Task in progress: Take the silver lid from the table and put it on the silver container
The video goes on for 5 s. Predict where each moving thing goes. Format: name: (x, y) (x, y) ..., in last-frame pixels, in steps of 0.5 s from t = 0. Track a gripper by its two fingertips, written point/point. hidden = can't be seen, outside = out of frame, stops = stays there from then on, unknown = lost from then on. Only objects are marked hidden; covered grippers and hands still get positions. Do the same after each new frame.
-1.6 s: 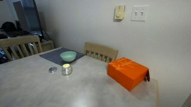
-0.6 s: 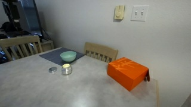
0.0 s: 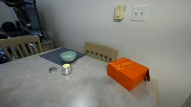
gripper: (31, 29)/(26, 26) (38, 43)/(35, 40) (44, 55)/(41, 50) (46, 51)/(43, 47) (45, 56)/(42, 53) (49, 64)/(46, 60) (51, 66)/(48, 62) (54, 65)/(51, 61) (54, 69)/(52, 64) (54, 71)/(52, 66) (55, 72)/(52, 67)

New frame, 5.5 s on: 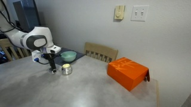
silver lid: (53, 70) (53, 70) (53, 70) (52, 65) (51, 59) (53, 58) (55, 59) (57, 60) (59, 60) (64, 58) (68, 60)
gripper: (55, 71)/(53, 66) (55, 72)/(52, 68) (54, 72)/(53, 68) (54, 71)/(52, 68) (53, 62)/(51, 60) (54, 53)/(52, 50) (58, 56)/(56, 52) (59, 62)/(57, 58) (61, 62)/(60, 59) (65, 60)/(64, 56) (69, 63)/(68, 59)

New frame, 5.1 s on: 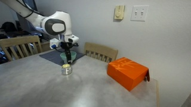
silver lid: (68, 61) (67, 63) (65, 64) (64, 63) (64, 65) (64, 65) (65, 65) (66, 65) (66, 65) (66, 65) (64, 66)
gripper: (70, 64)/(68, 60) (68, 65)/(67, 62) (66, 66)/(65, 62) (65, 65)/(65, 61) (65, 67)/(65, 63) (65, 67)/(64, 63) (66, 66)/(65, 62) (67, 67)/(67, 63) (68, 67)/(68, 63) (67, 67)/(67, 63) (66, 67)/(66, 63)

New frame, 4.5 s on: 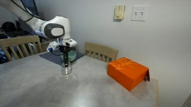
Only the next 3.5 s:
silver lid: (66, 64) (64, 66) (62, 67) (60, 68) (60, 69) (64, 67) stops
silver candle container: (67, 69) (65, 70) (63, 71) (61, 72) (61, 72) (64, 71) stops
gripper: (67, 67)/(67, 63) (66, 67)/(66, 63) (63, 68)/(64, 64) (60, 71)/(61, 67) (60, 71)/(61, 67) (64, 70)/(65, 65) (65, 69)/(65, 65) (58, 65)/(59, 61)

